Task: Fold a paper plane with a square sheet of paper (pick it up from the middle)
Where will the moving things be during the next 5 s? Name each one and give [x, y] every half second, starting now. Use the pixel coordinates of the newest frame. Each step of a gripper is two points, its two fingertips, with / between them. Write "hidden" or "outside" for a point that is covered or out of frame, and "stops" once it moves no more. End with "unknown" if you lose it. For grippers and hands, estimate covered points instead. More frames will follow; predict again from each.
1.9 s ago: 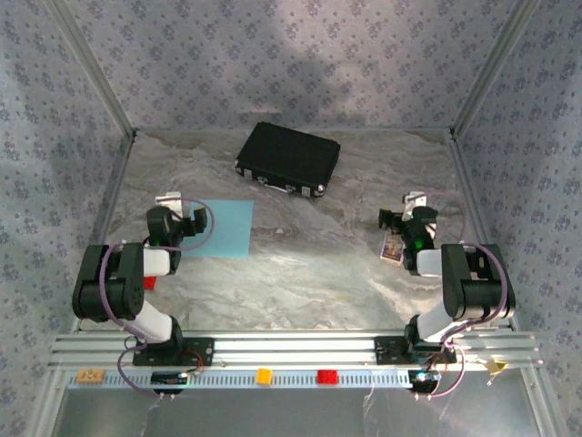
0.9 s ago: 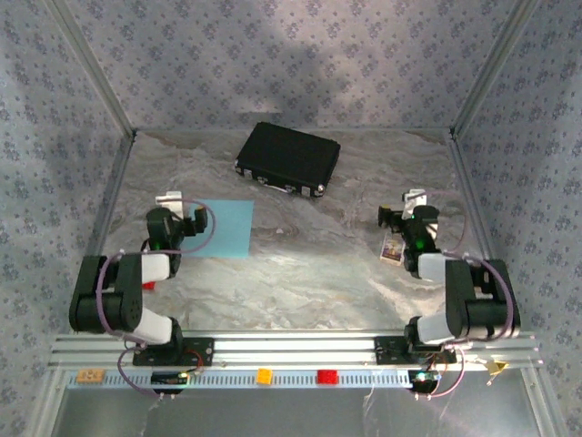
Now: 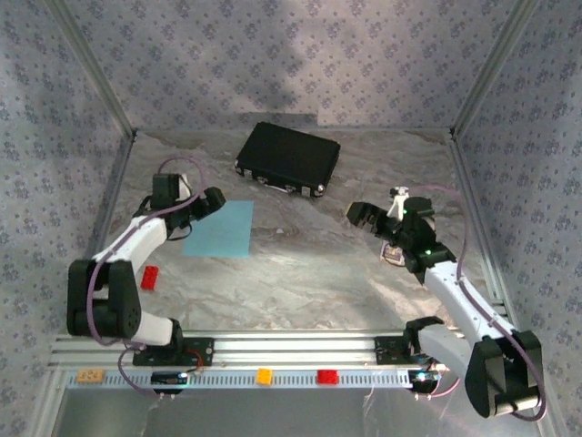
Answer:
light blue paper sheet: [219, 228] [219, 228] [245, 239] [254, 247] [264, 255] [278, 257] [286, 257] stops
robot's left gripper: [196, 213]/[220, 199] [209, 228]/[230, 213] [234, 240]/[256, 227] [254, 235]/[282, 229] [255, 246]/[282, 245] [270, 255]/[297, 249] [269, 242]/[300, 241] [267, 250]/[297, 250] [269, 251]/[300, 252] stops
robot's right gripper: [350, 208]/[371, 217] [330, 218]/[352, 226] [338, 221]/[361, 234] [344, 226]/[365, 239] [338, 227]/[359, 239] [353, 225]/[374, 241] [354, 232]/[373, 248] [336, 239]/[360, 252] [338, 240]/[363, 254] stops

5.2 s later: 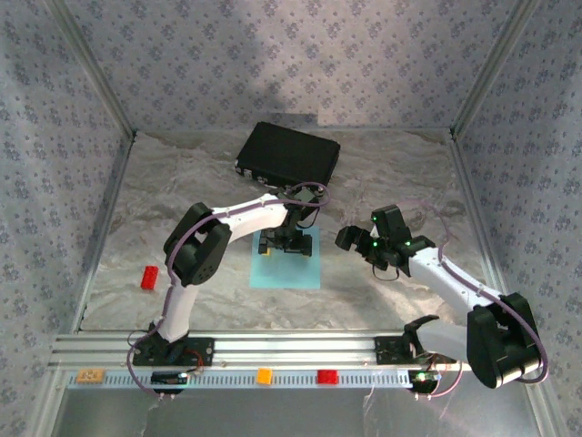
light blue paper sheet: [286, 257] [286, 256] [285, 257] [285, 257] [287, 256] [289, 254] [292, 253] [298, 252] [306, 250] [315, 249] [314, 252]
robot's left gripper: [270, 254]/[300, 256] [271, 254]/[300, 256] [267, 250]/[299, 252] [266, 258]/[297, 258] [266, 258]/[297, 258] [267, 258]/[297, 258] [275, 256]/[292, 256] [291, 242]/[303, 241] [308, 241]/[316, 235] [304, 253]/[312, 247] [295, 256]/[312, 251]
robot's right gripper: [340, 241]/[365, 255] [341, 241]/[366, 255] [342, 240]/[367, 254] [342, 240]/[367, 255] [343, 239]/[368, 254] [344, 240]/[368, 255] [345, 239]/[369, 254] [349, 238]/[373, 254] [357, 232]/[377, 247] [350, 230]/[369, 243] [345, 234]/[366, 248]

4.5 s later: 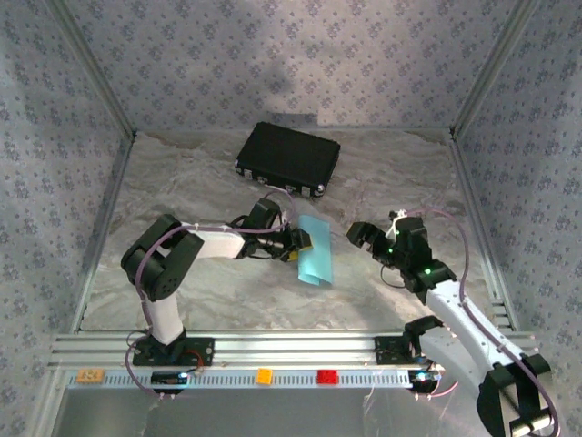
light blue paper sheet: [315, 249] [314, 252] [308, 252] [303, 253] stops
robot's left gripper: [304, 253]/[312, 246] [295, 256]/[312, 251] [289, 253]/[305, 249] [285, 255]/[299, 252] stops
robot's right gripper: [350, 230]/[369, 243] [345, 234]/[366, 248] [344, 235]/[364, 249] stops

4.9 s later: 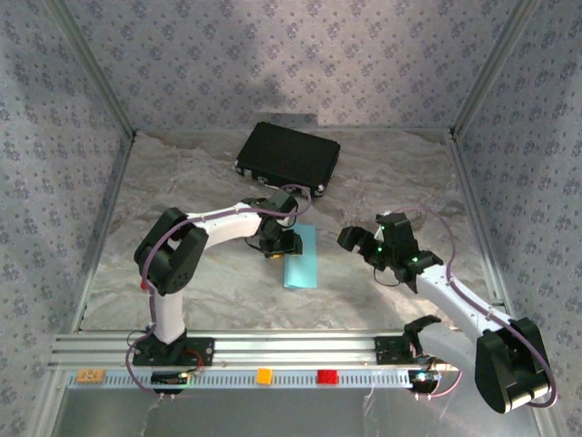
light blue paper sheet: [301, 256] [301, 256] [301, 256] [301, 256] [301, 256] [301, 256] [301, 256] [303, 256] [312, 254] stops
robot's left gripper: [282, 256]/[297, 254] [282, 256]/[296, 254] [282, 256]/[297, 255] [282, 256]/[297, 255] [282, 256]/[297, 255] [282, 256]/[297, 255] [282, 256]/[297, 255] [282, 256]/[297, 255] [297, 240]/[302, 239] [311, 242]/[311, 242] [303, 252]/[303, 252]
robot's right gripper: [341, 238]/[362, 251] [340, 238]/[362, 251] [340, 238]/[362, 252] [331, 244]/[345, 252] [324, 247]/[331, 251] [313, 248]/[313, 249] [305, 250]/[306, 250] [307, 253]/[307, 253] [319, 251]/[319, 251] stops

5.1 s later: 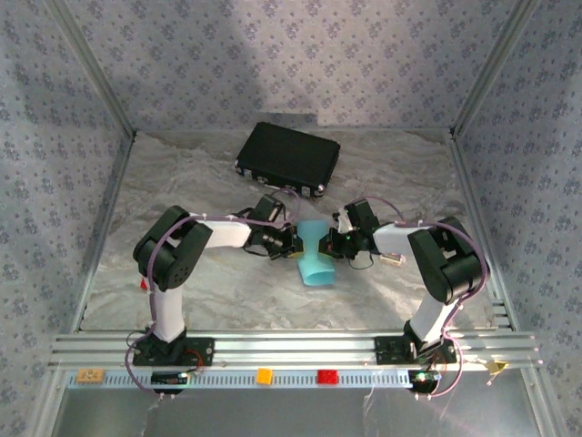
robot's left gripper: [302, 252]/[302, 252] [303, 245]/[303, 245] [301, 242]/[301, 242] [307, 229]/[307, 229] [303, 233]/[303, 233] [298, 228]/[298, 228] [287, 220]/[287, 220] [301, 225]/[301, 225] [294, 224]/[294, 224] [306, 231]/[306, 231] [303, 262]/[303, 262]

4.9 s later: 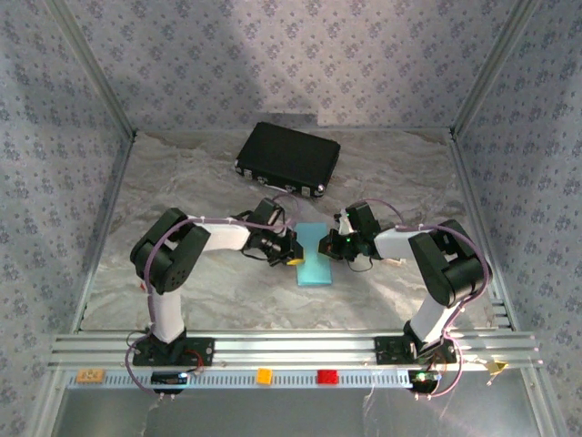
robot's left gripper: [304, 260]/[304, 260] [298, 264]/[298, 264] [310, 259]/[310, 259] [302, 274]/[302, 274] [306, 270]/[306, 270] [301, 284]/[301, 284] [298, 283]/[298, 283] [304, 261]/[304, 261] [301, 256]/[301, 256] [304, 246]/[304, 246] [304, 240]/[304, 240]

